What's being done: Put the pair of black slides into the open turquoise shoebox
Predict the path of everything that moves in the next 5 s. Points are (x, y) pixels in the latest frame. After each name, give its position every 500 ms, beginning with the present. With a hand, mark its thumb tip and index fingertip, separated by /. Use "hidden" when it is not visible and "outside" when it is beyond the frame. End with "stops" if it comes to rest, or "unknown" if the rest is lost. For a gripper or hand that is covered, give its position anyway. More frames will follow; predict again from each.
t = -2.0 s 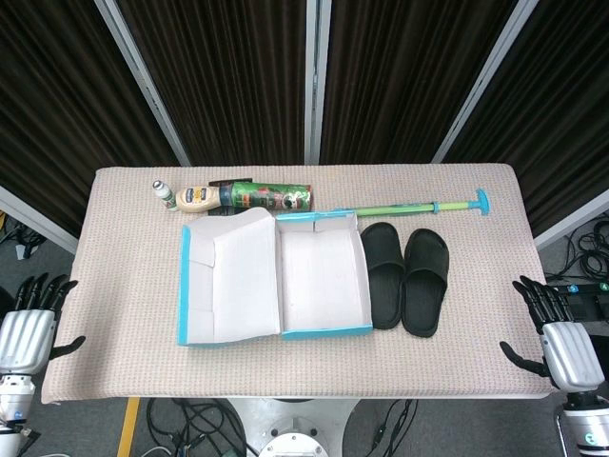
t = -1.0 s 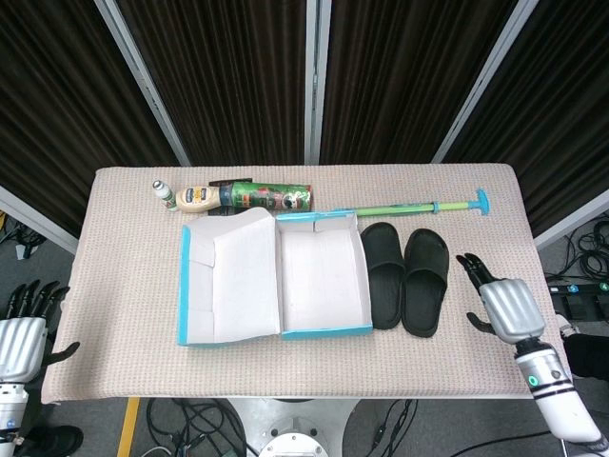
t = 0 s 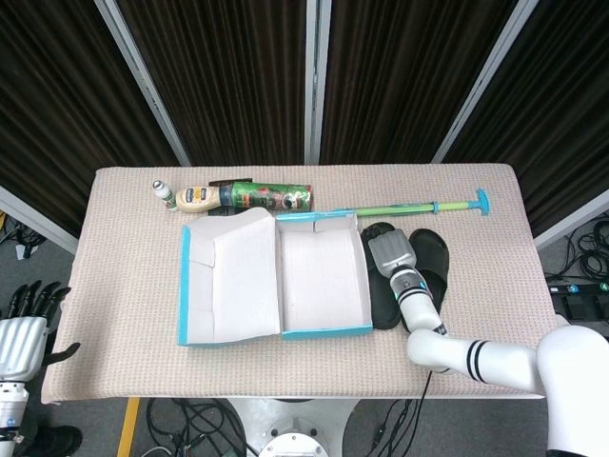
black slide sandal: (383, 274) (383, 275) (383, 277) (386, 275) (391, 264) (363, 264) (308, 265) (284, 264) (283, 272) (284, 279) (292, 279)
right robot hand: (373, 259)/(367, 233) (373, 258)/(368, 237) (372, 259)/(369, 239) (381, 255)/(375, 233) (398, 247)/(387, 217) (378, 248)/(364, 211) (325, 251)/(309, 213) (300, 250)/(287, 211) (300, 262)/(287, 224) (302, 270)/(288, 229) (307, 270)/(289, 225)

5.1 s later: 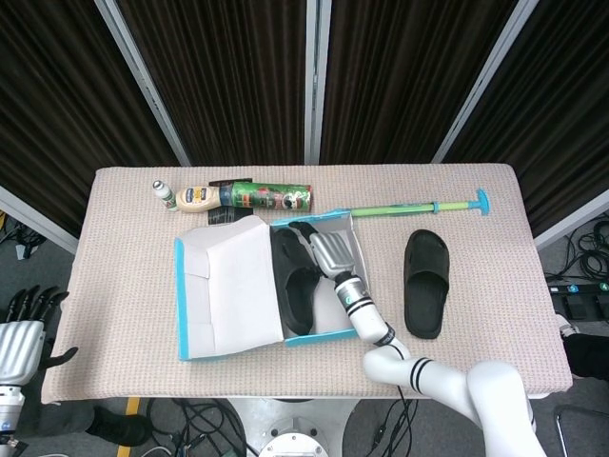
right robot hand: (308, 270)/(289, 224) (306, 275)/(293, 219) (311, 294)/(282, 259) (304, 312)/(272, 288) (305, 317)/(274, 294) (307, 316)/(277, 291) (334, 301)/(307, 266) (393, 273)/(379, 223) (421, 261)/(418, 228) (418, 263)/(412, 234) (421, 262)/(412, 234)

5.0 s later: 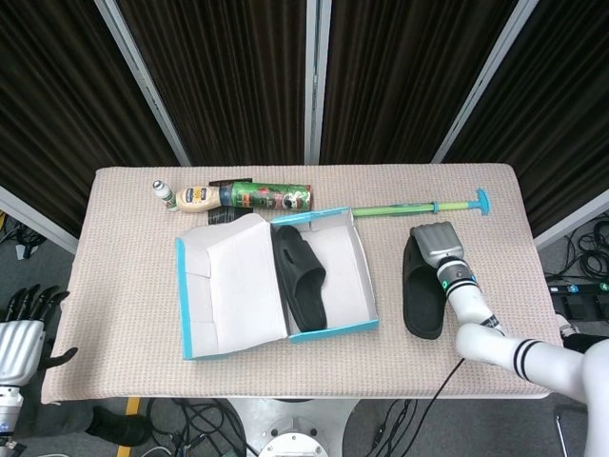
black slide sandal: (424, 284) (391, 261) (333, 255) (324, 255) (328, 264) (331, 268) (337, 267) stops
right robot hand: (421, 262)/(412, 234) (401, 245)/(386, 203) (344, 243)/(329, 201) (335, 246)/(319, 205) (339, 259)/(321, 216) (346, 269)/(327, 218) (358, 275)/(339, 218) (357, 284)/(338, 224) (352, 287)/(331, 235) (349, 282)/(329, 240) (350, 280)/(330, 241)

